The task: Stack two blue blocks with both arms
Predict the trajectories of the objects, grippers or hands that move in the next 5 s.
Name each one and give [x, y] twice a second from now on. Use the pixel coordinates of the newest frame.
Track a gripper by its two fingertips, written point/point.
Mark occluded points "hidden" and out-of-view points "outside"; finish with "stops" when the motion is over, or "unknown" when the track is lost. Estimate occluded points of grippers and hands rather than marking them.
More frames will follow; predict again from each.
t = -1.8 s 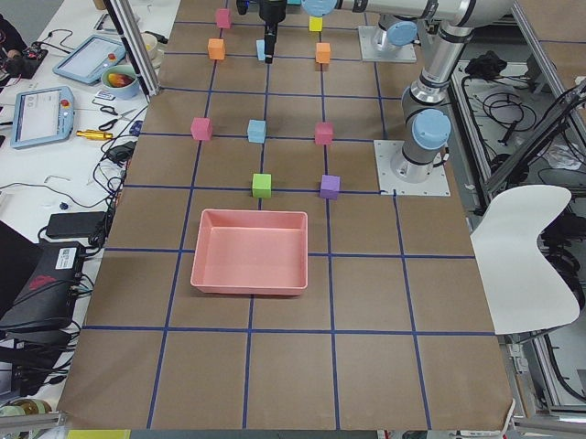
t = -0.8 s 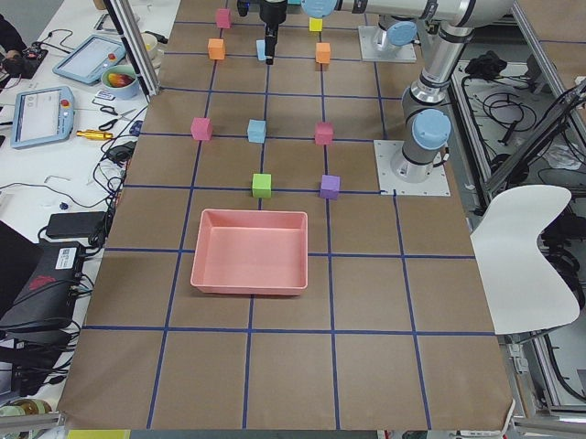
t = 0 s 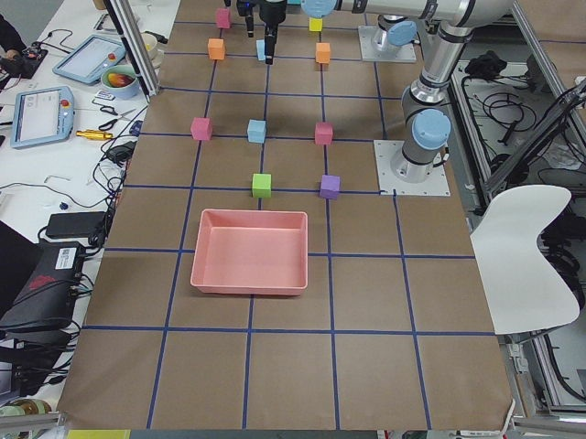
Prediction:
light blue block: [264, 49] [264, 49] [263, 49] [258, 46] [248, 53] [237, 64] [225, 75] [227, 83] stops
robot's left gripper: [269, 65]/[271, 47] [269, 65]/[271, 47] [269, 65]/[271, 47] [269, 65]/[271, 47] [269, 65]/[271, 47] [269, 65]/[271, 47] [269, 65]/[271, 47] [270, 69]/[272, 51] [262, 82]/[264, 64] [249, 104]/[251, 87] [248, 126]/[251, 109]
robot's right gripper: [251, 41]/[250, 28] [260, 53]/[258, 41] [265, 58]/[264, 47] [263, 56]/[262, 49] [244, 50]/[245, 42] [226, 72]/[229, 64] [226, 86]/[228, 78] [227, 91]/[229, 83] [228, 91]/[231, 80] [228, 64]/[233, 52] [246, 19]/[250, 8]

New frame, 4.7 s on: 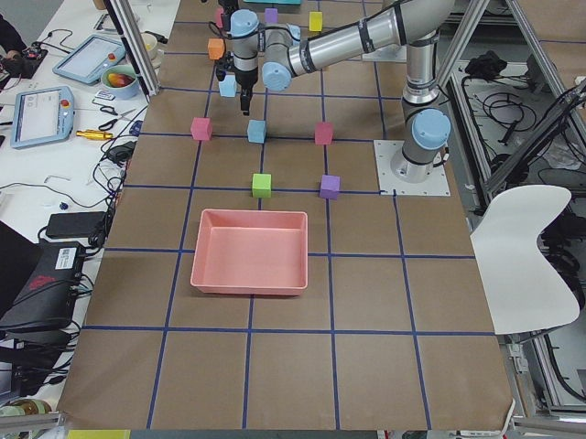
light blue block: [256, 131] [256, 131] [256, 131] [247, 118] [234, 101] [230, 92] [226, 83] [223, 75] stops
robot's left gripper: [247, 114]/[250, 97] [250, 131]/[252, 114] [258, 138]/[260, 122] [254, 134]/[256, 125] [237, 109]/[238, 99] [222, 79]/[224, 70] [223, 77]/[225, 69] [226, 80]/[227, 72] [227, 81]/[230, 68] [223, 69]/[228, 54] [233, 49]/[238, 33]
robot's right gripper: [232, 44]/[237, 32] [258, 12]/[261, 0] [277, 1]/outside [281, 1]/outside outside outside stops

